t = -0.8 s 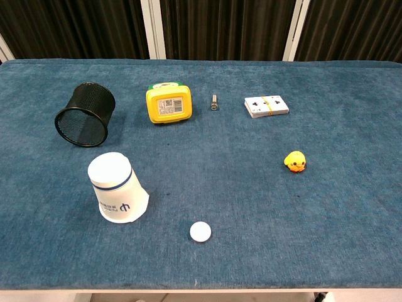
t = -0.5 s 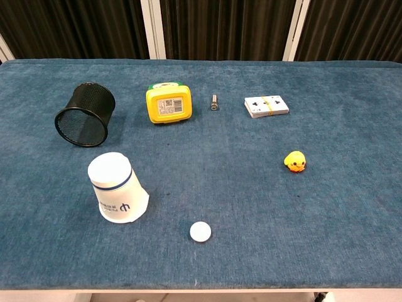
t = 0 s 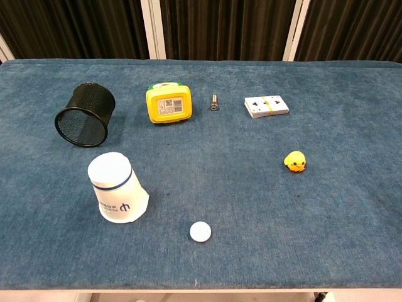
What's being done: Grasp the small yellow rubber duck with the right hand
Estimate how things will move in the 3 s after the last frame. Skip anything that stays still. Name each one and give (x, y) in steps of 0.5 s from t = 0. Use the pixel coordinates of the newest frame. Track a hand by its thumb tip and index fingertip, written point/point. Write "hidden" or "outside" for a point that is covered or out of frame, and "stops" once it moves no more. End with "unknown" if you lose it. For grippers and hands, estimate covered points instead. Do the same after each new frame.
right robot hand: outside (396, 172)/(371, 128) (367, 170)/(345, 132) (326, 169)/(307, 137) (304, 171)/(287, 144) (296, 172)/(284, 152) (297, 171)/(289, 155)

